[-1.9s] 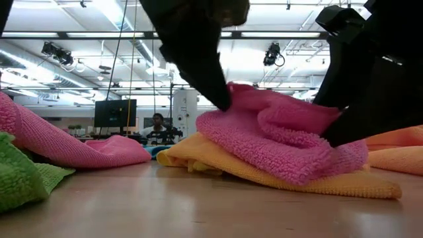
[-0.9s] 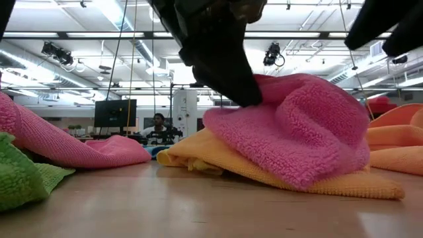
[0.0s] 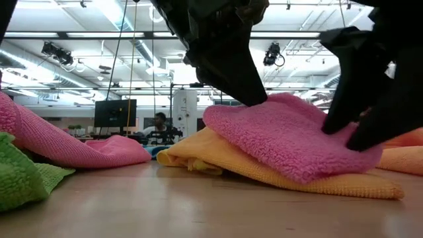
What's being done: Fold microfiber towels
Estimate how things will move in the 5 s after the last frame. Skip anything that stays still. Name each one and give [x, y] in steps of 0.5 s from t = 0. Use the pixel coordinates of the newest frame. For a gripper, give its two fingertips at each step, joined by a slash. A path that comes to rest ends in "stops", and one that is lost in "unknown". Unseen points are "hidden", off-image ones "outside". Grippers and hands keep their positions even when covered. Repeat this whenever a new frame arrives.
fluffy pink towel: [293, 137] [289, 136] [290, 136] [290, 136] [293, 136] [291, 137] [297, 137] [296, 138] [276, 122] [272, 109] [274, 109]
robot's left gripper: [257, 106]/[264, 101] [253, 88]/[253, 85] [230, 81]/[206, 106] [235, 108]/[204, 136] [247, 102]/[223, 128] [243, 113]/[217, 137] [254, 105]/[233, 129] [237, 117]/[236, 119] [215, 97]/[212, 98] [221, 75]/[220, 75] [226, 80]/[225, 79]
robot's right gripper: [354, 149]/[330, 133] [348, 151]/[325, 134] [345, 83]/[324, 76] [345, 84]/[324, 78] [344, 84]/[323, 77] [343, 81]/[322, 75] [345, 78]/[323, 72] [336, 62]/[312, 59] [307, 61]/[286, 61] [299, 54]/[280, 45] [291, 116]/[272, 64]

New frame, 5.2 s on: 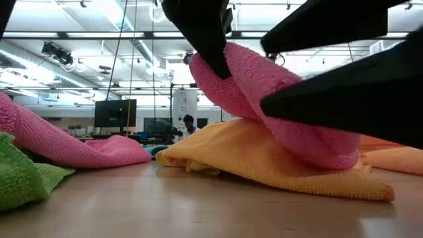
fluffy pink towel: [276, 108] [281, 108] [284, 105] [274, 111] [274, 109] [270, 116] [263, 111] [269, 110] [280, 116] [286, 126] [276, 116]
robot's left gripper: [228, 79]/[228, 78] [241, 77]/[241, 76] [235, 79]/[235, 77] [225, 80]/[224, 78] [223, 81]/[222, 80] [221, 81]/[220, 81] [218, 76]/[216, 75] [218, 61]/[216, 58] [224, 88]/[224, 85] [226, 91]/[227, 89] [218, 84]/[218, 81]
robot's right gripper: [265, 114]/[265, 54] [254, 117]/[260, 62] [293, 88]/[299, 33] [283, 131]/[282, 93] [307, 137]/[298, 108] [311, 175]/[293, 142] [319, 120]/[282, 89] outside/[359, 124] [350, 103]/[280, 67] [251, 101]/[221, 77] [338, 159]/[303, 130]

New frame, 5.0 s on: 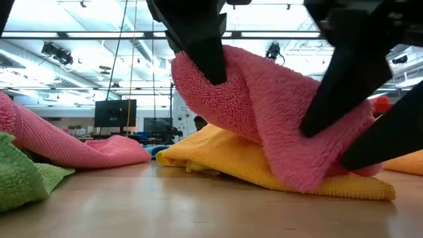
fluffy pink towel: [276, 116] [266, 112] [258, 112] [221, 112] [211, 137] [201, 162] [195, 177] stops
robot's left gripper: [218, 84]/[218, 81] [198, 85]/[197, 82] [179, 90]/[173, 87] [123, 90]/[107, 84] [17, 110]/outside [5, 127]/outside outside outside [3, 107]/outside outside outside
robot's right gripper: [338, 159]/[303, 130] [320, 116]/[291, 96] [364, 113]/[307, 86] [387, 121]/[315, 93] [414, 103]/[308, 83] outside/[295, 100] [384, 189]/[255, 117] [363, 183]/[282, 141] [324, 137]/[297, 135] [280, 137]/[261, 149] [240, 126]/[234, 137]

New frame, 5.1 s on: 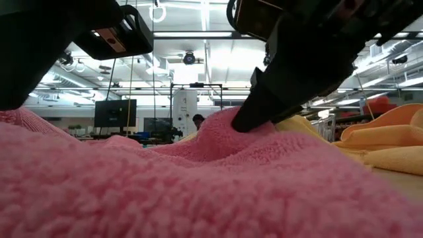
fluffy pink towel: [197, 175] [202, 168] [204, 169] [206, 170] [208, 170] [227, 159] [235, 157] [237, 150] [242, 147] [248, 167] [233, 172]
robot's left gripper: outside [147, 114]/[136, 117] [220, 83]/[212, 73] [209, 136]/[197, 138] [195, 149]/[191, 150] [201, 112]/[200, 112] [205, 107]/[205, 108] [188, 98]/[186, 98] [166, 127]/[161, 128] [144, 164]/[140, 166] [142, 159]/[129, 167]
robot's right gripper: [239, 127]/[233, 135] [264, 108]/[263, 108] [292, 133]/[290, 133] [307, 134]/[305, 134] [308, 136]/[306, 135] [302, 104]/[300, 104] [300, 104]/[298, 104] [317, 88]/[314, 88] [350, 110]/[343, 110] [349, 150]/[342, 149] [346, 183]/[320, 178]

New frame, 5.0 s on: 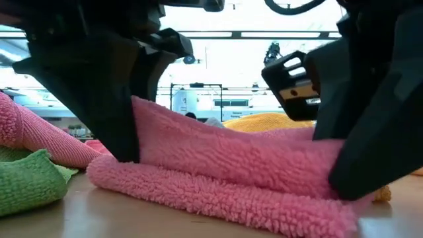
fluffy pink towel: [233, 172] [213, 167] [212, 166] [213, 165] [214, 167] [210, 173] [207, 175] [207, 175] [207, 175] [210, 174] [211, 176]
robot's left gripper: [142, 159]/[129, 167] [155, 103]/[128, 105] [156, 149]/[146, 158] [164, 146]/[151, 156] [167, 145]/[154, 156] [166, 146]/[152, 158] [145, 74]/[127, 81] [144, 76]/[129, 74] [159, 91]/[147, 83] [165, 175]/[156, 177] [163, 176]/[155, 178]
robot's right gripper: [346, 183]/[320, 178] [330, 174]/[272, 166] [315, 125]/[259, 132] [309, 129]/[256, 137] [267, 10]/[226, 45] [221, 183]/[198, 176] [230, 158]/[204, 157] [230, 159]/[205, 157] [224, 156]/[201, 155] [224, 142]/[202, 144] [178, 177]/[172, 174]

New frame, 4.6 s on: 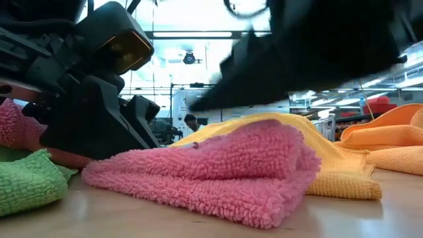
fluffy pink towel: [211, 173] [211, 177] [211, 174] [209, 181] [206, 183] [209, 179] [210, 177] [210, 177] [204, 177] [242, 171] [284, 118]
yellow-orange towel: [268, 157] [268, 157] [268, 157] [268, 157] [268, 157] [268, 157] [268, 157] [268, 157] [268, 157] [279, 158] [281, 159]
robot's left gripper: [165, 174]/[156, 176] [163, 176]/[154, 179] [162, 176]/[155, 179] [162, 176]/[154, 179] [162, 176]/[154, 179] [163, 176]/[154, 179] [163, 176]/[154, 179] [163, 176]/[154, 179] [162, 148]/[152, 149] [158, 99]/[139, 89] [208, 116]/[199, 110]
robot's right gripper: [207, 82]/[190, 95] [177, 196]/[172, 191] [193, 143]/[181, 144] [214, 142]/[197, 143] [248, 217]/[218, 205] [338, 137]/[271, 119] [321, 194]/[257, 145] [300, 204]/[261, 175] [288, 202]/[284, 199] [332, 168]/[329, 167] [370, 80]/[360, 83]

